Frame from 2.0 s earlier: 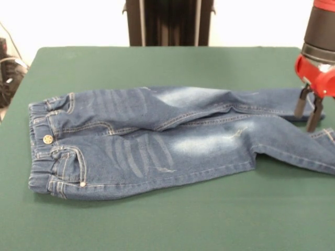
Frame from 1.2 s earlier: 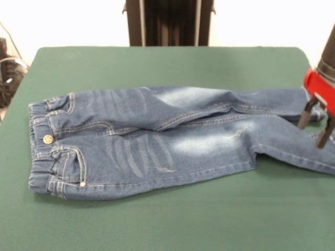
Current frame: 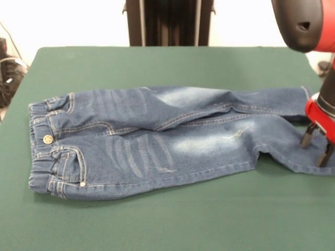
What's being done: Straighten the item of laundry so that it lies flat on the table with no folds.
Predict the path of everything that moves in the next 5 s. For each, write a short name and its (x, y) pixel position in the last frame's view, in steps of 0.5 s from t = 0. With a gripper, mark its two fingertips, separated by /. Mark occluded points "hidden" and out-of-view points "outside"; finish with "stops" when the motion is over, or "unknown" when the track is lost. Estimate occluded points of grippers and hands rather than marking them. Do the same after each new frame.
blue denim jeans: (169, 139) (170, 140) (171, 141) (173, 142) (177, 145) (183, 148) stops
red two-finger gripper: (303, 147)/(321, 166) (308, 150)/(326, 169) (317, 155)/(334, 175) (326, 159)/(334, 179) (334, 163)/(334, 183) outside outside outside (333, 142)/(334, 161) (323, 141)/(334, 160) (310, 143)/(332, 162)

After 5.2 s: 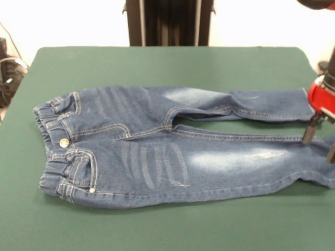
red two-finger gripper: (305, 144)/(330, 163) (290, 137)/(311, 156) (281, 127)/(301, 144) (283, 115)/(303, 132) (286, 110)/(306, 126) (286, 109)/(306, 124) (283, 105)/(302, 119) (283, 100)/(302, 113) (287, 100)/(305, 113) (289, 101)/(307, 114) (295, 102)/(314, 115)

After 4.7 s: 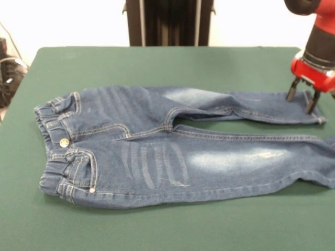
red two-finger gripper: (289, 101)/(308, 114) (298, 102)/(317, 116) outside outside outside outside (233, 105)/(247, 123) (173, 113)/(183, 132) (146, 131)/(157, 151) (150, 149)/(161, 169) (148, 152)/(158, 172)

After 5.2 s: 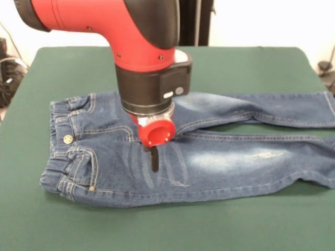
blue denim jeans: (191, 148) (191, 148) (191, 148) (191, 148) (191, 148) (191, 148) (191, 148) (191, 149) (190, 149) (186, 150) (179, 153)
red two-finger gripper: (147, 152)/(155, 172) (132, 141)/(139, 159) (116, 137)/(123, 155) (108, 132)/(117, 150) (97, 126)/(104, 143) (82, 126)/(87, 143) (79, 133)/(85, 149) (80, 136)/(86, 153) (78, 137)/(85, 154) (72, 140)/(80, 156) (61, 145)/(70, 160)

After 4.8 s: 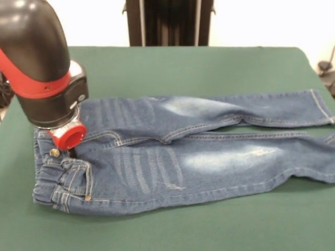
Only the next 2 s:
blue denim jeans: (182, 152) (175, 155) stops
red two-finger gripper: (65, 143)/(74, 158) (47, 144)/(56, 159) (21, 132)/(27, 147) (1, 117)/(3, 131) (4, 105)/(14, 119)

